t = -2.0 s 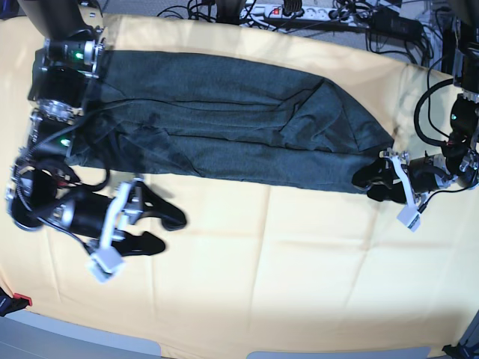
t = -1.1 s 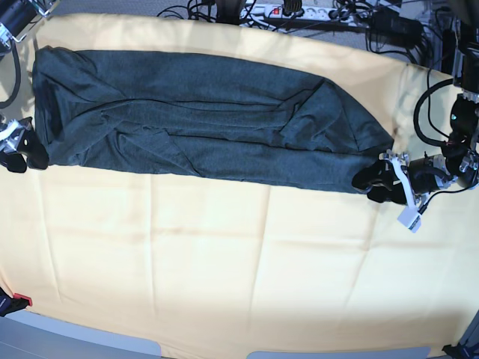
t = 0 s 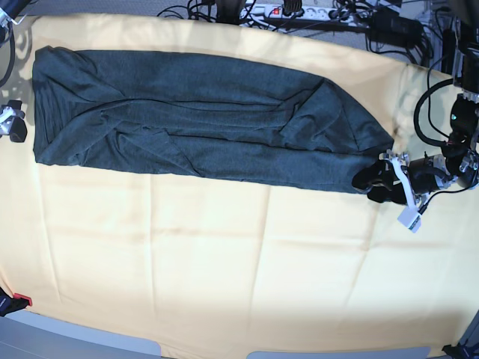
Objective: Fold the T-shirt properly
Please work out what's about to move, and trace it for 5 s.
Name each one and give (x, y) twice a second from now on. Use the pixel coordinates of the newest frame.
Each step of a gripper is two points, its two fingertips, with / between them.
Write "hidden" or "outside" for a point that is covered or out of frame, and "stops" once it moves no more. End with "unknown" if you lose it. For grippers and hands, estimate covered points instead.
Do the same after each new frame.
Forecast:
robot's left gripper: (369, 198)/(355, 186) (369, 198)/(355, 186) (369, 199)/(354, 188) (368, 199)/(354, 188) (368, 199)/(354, 188) (368, 200)/(354, 188) (388, 215)/(373, 206) (414, 185)/(397, 184) (408, 174)/(390, 173) (368, 166)/(354, 161) (350, 158)/(346, 156)
robot's right gripper: (22, 145)/(1, 141) (39, 127)/(25, 121) (37, 122)/(26, 113) (75, 119)/(66, 117) (88, 118)/(79, 117) (87, 112)/(79, 111) (88, 111)/(80, 110) (73, 110)/(63, 109) (60, 112)/(51, 110) stops

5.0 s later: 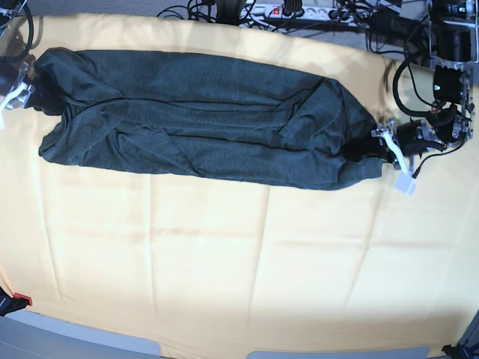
dark grey T-shirt: (204, 119) (203, 119) (201, 119) (201, 118) (201, 118) (201, 118) (201, 118) (198, 118) (180, 116) (156, 114) (150, 114)
robot's left gripper: (350, 158)/(346, 156) (352, 166)/(351, 165) (352, 166)/(351, 165) (352, 165)/(351, 165) (352, 165)/(351, 164) (350, 166)/(349, 165) (350, 167)/(349, 166) (341, 164)/(340, 163) (294, 154)/(293, 152) (209, 151)/(208, 149) (181, 155)/(180, 153)
robot's right gripper: (60, 112)/(51, 110) (49, 111)/(48, 111) (46, 123)/(45, 123) (39, 110)/(28, 112) (14, 132)/(14, 132) (76, 125)/(76, 126) (90, 130)/(90, 130) (95, 125)/(95, 125) stops

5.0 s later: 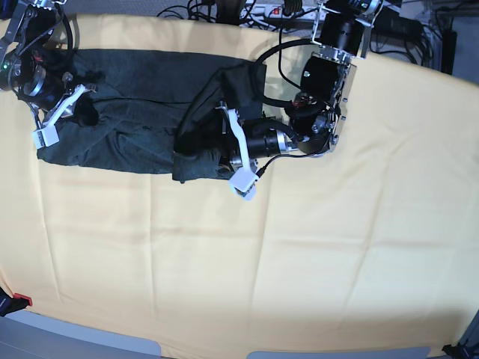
robot's left gripper: (181, 155)/(180, 153) (164, 170)/(153, 153) (210, 199)/(210, 199) (200, 144)/(200, 144) (166, 106)/(166, 106) (195, 176)/(194, 176) (185, 122)/(185, 121) (159, 105)/(159, 104) (211, 143)/(210, 142) (206, 133)/(206, 133) (207, 133)/(207, 133)
robot's right gripper: (96, 124)/(95, 124) (97, 122)/(95, 122) (97, 122)/(95, 122) (97, 122)/(95, 122) (98, 122)/(96, 123) (98, 122)/(96, 123) (98, 122)/(96, 123) (98, 123)/(96, 123) (59, 160)/(57, 160) (18, 130)/(2, 125) (25, 106)/(11, 96)

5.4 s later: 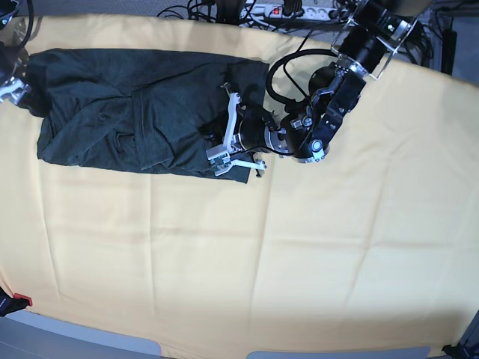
dark grey T-shirt: (148, 114) (153, 114) (157, 115) (157, 116) (113, 117) (101, 122) (120, 122) (137, 121) (152, 119) (159, 118) (159, 118)
robot's left gripper: (206, 131)/(206, 131) (206, 130)/(206, 130) (206, 130)/(206, 130) (203, 137)/(203, 137) (203, 161)/(198, 149) (216, 167)/(211, 156) (233, 173)/(227, 161) (244, 188)/(237, 178) (252, 192)/(244, 181) (250, 191)/(243, 180) (248, 190)/(240, 180)
robot's right gripper: (55, 105)/(42, 101) (100, 101)/(89, 102) (108, 97)/(103, 98) (104, 116)/(102, 117) (43, 126)/(40, 126) (31, 149)/(28, 150) (77, 156)/(75, 157) (185, 123)/(170, 146) (162, 142)/(141, 169) (149, 154)/(130, 169) (159, 153)/(137, 168)

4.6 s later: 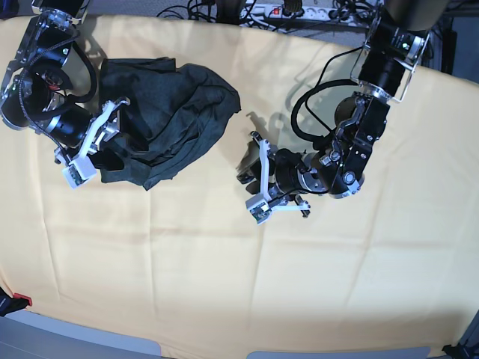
robot's left gripper: (250, 191)/(243, 180) (248, 190)/(241, 180) (248, 190)/(241, 180) (247, 190)/(240, 180) (247, 190)/(240, 180) (245, 189)/(237, 179) (246, 187)/(239, 177) (230, 156)/(226, 144) (218, 132)/(215, 111) (211, 113)/(208, 88) (213, 85)/(213, 83)
robot's right gripper: (147, 155)/(125, 171) (158, 155)/(136, 170) (143, 168)/(139, 171) (141, 169)/(125, 178) (137, 174)/(136, 175) (174, 190)/(172, 191) (213, 207)/(207, 213) (198, 233)/(169, 255) (117, 216)/(89, 227) (99, 194)/(71, 203) (98, 193)/(72, 202)

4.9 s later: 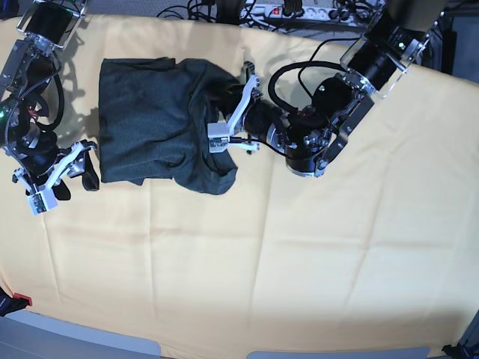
robot's left gripper: (213, 91)/(213, 89) (235, 89)/(235, 87) (246, 101)/(243, 77) (260, 202)/(246, 178) (267, 208)/(248, 189) (249, 199)/(231, 182) (244, 194)/(243, 194) (266, 189)/(265, 189) (235, 158)/(235, 157) (193, 90)/(193, 90) (194, 52)/(194, 51)
robot's right gripper: (98, 193)/(72, 202) (95, 193)/(69, 202) (95, 194)/(69, 202) (96, 194)/(70, 202) (95, 193)/(70, 202) (95, 193)/(70, 202) (95, 194)/(70, 202) (94, 196)/(71, 204) (132, 210)/(131, 210) (124, 213)/(123, 213) (123, 196)/(123, 197)

